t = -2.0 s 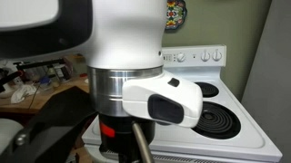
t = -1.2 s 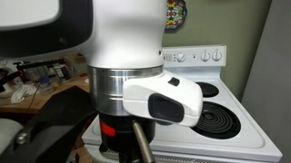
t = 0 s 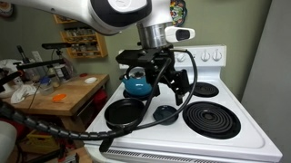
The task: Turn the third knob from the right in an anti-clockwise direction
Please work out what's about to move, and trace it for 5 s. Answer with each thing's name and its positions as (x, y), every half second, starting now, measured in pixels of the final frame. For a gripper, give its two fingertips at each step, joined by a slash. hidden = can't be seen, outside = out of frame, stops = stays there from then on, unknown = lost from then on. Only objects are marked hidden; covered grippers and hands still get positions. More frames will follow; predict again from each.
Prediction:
gripper: (179, 105)/(158, 97) (182, 102)/(161, 95) (186, 72)/(167, 68) (180, 55)/(164, 50) (181, 52)/(165, 49) (181, 50)/(165, 48) (182, 49)/(167, 46) (183, 51)/(170, 47) (186, 56)/(174, 50) stops

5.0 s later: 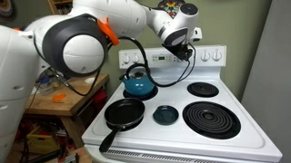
gripper: (185, 58)/(175, 50) (187, 61)/(177, 54) (185, 61)/(177, 55) (182, 59)/(179, 56) (184, 61)/(178, 55) (185, 59)/(179, 54) (182, 59)/(180, 57) stops

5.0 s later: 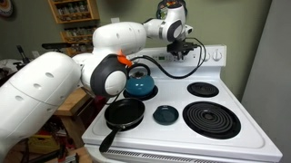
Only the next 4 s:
gripper: (183, 59)/(179, 59) (186, 61)/(175, 61) (186, 51)/(173, 51) (184, 42)/(171, 39) (187, 40)/(176, 35) (186, 41)/(176, 34) (184, 43)/(174, 36) (183, 44)/(173, 38) (181, 47)/(171, 40)

